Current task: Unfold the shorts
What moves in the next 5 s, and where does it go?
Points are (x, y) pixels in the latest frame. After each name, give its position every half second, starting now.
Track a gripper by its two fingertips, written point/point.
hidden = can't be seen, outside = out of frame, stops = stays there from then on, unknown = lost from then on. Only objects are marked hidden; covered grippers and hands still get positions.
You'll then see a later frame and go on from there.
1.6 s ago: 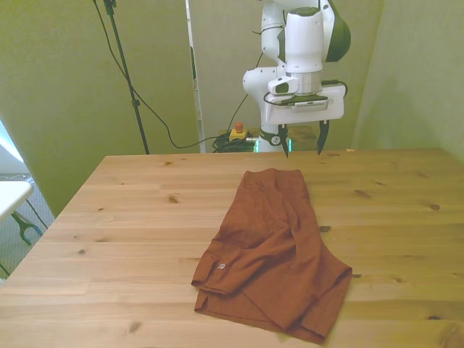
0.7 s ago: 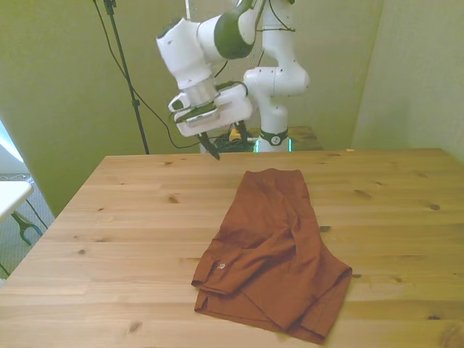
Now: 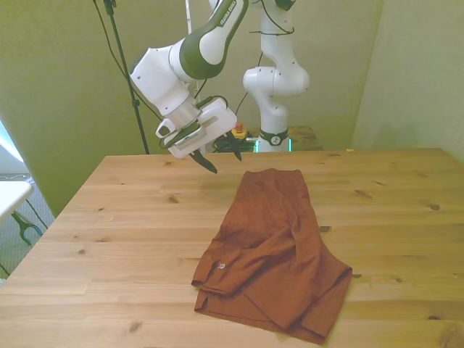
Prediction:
rust-brown shorts: (274, 260) (274, 260) (274, 260) (274, 259) (274, 259) (272, 258) (266, 253) (266, 249) (271, 252) stops
gripper: (216, 170)/(239, 159) (237, 177)/(258, 162) (245, 181)/(265, 164) (248, 179)/(263, 167) (251, 176)/(258, 170) (248, 171)/(248, 171) (237, 164)/(237, 164) (263, 148)/(263, 148) (298, 146)/(298, 146) (316, 152)/(316, 152) (324, 162)/(330, 156)

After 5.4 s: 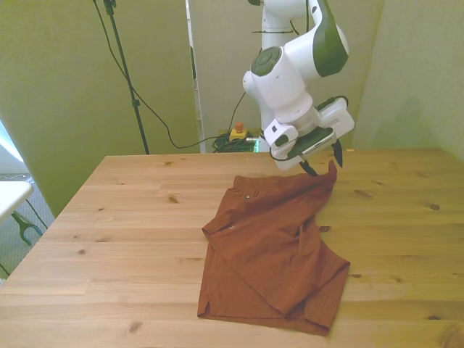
rust-brown shorts: (274, 252) (274, 252) (274, 252) (274, 252) (274, 252) (274, 252) (274, 252) (274, 252) (273, 252) (274, 252) (284, 251)
gripper: (319, 176)/(337, 165) (237, 175)/(268, 172) (193, 200)/(218, 203) (196, 221)/(223, 225) (198, 228)/(226, 233) (207, 230)/(223, 232) (219, 228)/(221, 229) (219, 224)/(219, 224) (221, 217)/(221, 217) (283, 207)/(283, 207) (341, 210)/(341, 210)

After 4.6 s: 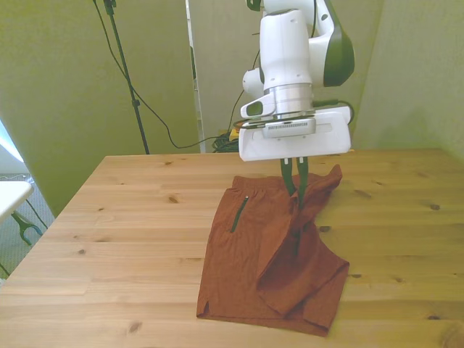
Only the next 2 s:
rust-brown shorts: (274, 252) (287, 251) (299, 251) (310, 258) (312, 260)
gripper: (296, 205)/(296, 205) (358, 214)/(358, 214) (429, 238)/(429, 238) (461, 242)/(463, 242) (405, 237)/(426, 237)

